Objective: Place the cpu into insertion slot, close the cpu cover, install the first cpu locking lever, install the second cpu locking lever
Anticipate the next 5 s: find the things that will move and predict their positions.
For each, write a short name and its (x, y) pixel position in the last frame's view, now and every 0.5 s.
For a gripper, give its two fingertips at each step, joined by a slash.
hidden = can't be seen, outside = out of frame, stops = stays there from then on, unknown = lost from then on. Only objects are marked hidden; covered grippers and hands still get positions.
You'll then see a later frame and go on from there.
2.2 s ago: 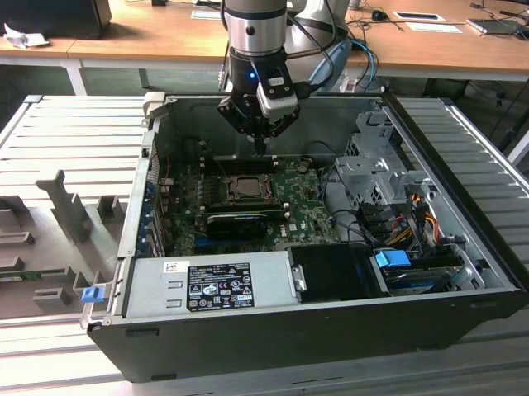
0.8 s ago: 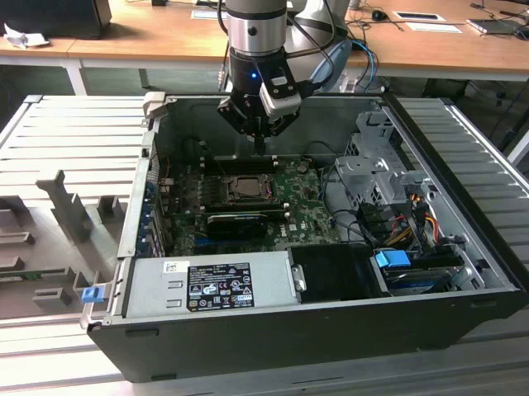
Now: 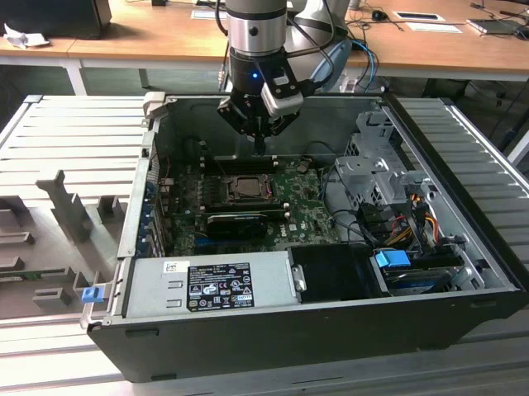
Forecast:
gripper: (263, 161)/(262, 161) (263, 161)/(262, 161) (263, 161)/(262, 161) (261, 161)/(261, 161) (257, 161)/(257, 161) (256, 161)/(256, 161) (254, 162)/(254, 162) (249, 163)/(249, 163) (241, 167)/(240, 167) (236, 168)/(236, 168) (234, 169)/(234, 169)

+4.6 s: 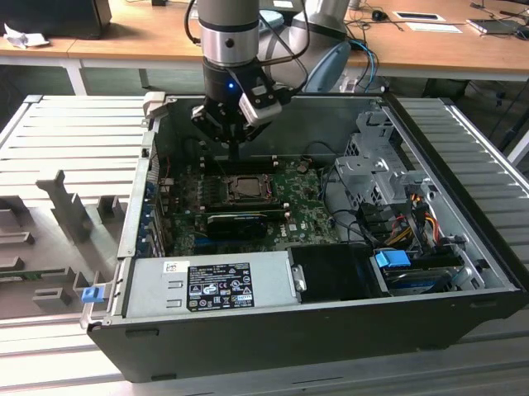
gripper: (236, 168)/(235, 168) (233, 170)/(233, 170) (227, 171)/(226, 171) (226, 172)/(226, 172) (225, 173)/(225, 173) (223, 173)/(222, 173) (220, 174)/(219, 174) (216, 175)/(216, 175) (212, 176)/(212, 176) stops

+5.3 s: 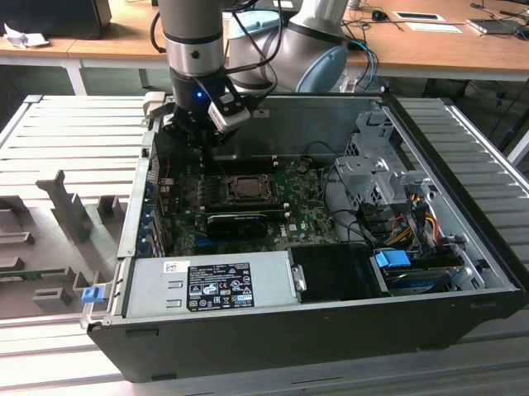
metal CPU locking lever: (216, 161) (216, 161) (217, 160) (218, 160) (218, 160) (219, 160) (220, 160) (220, 160) (221, 160) (223, 160) (231, 163)
gripper: (208, 173)/(208, 173) (206, 172)/(206, 172) (206, 169)/(205, 169) (208, 168)/(208, 168) (212, 168)/(211, 168) (212, 168)/(212, 168) (213, 168)/(213, 168) (214, 168)/(213, 168) (214, 167)/(214, 168) (215, 167)/(215, 167) (223, 167)/(222, 167)

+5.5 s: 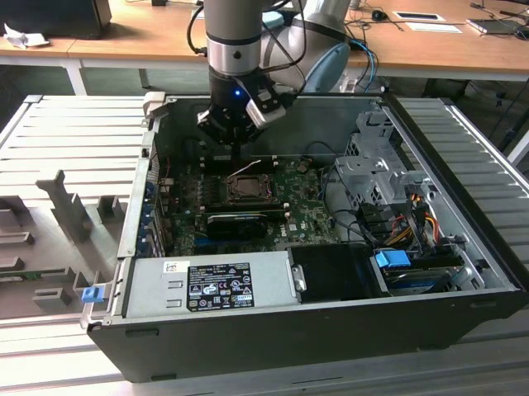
gripper: (238, 167)/(237, 168) (239, 168)/(239, 168) (244, 172)/(244, 172) (245, 172)/(245, 173) (247, 172)/(247, 172) (248, 173)/(248, 173) (250, 174)/(250, 174) (253, 174)/(253, 174) (255, 174)/(255, 174) stops

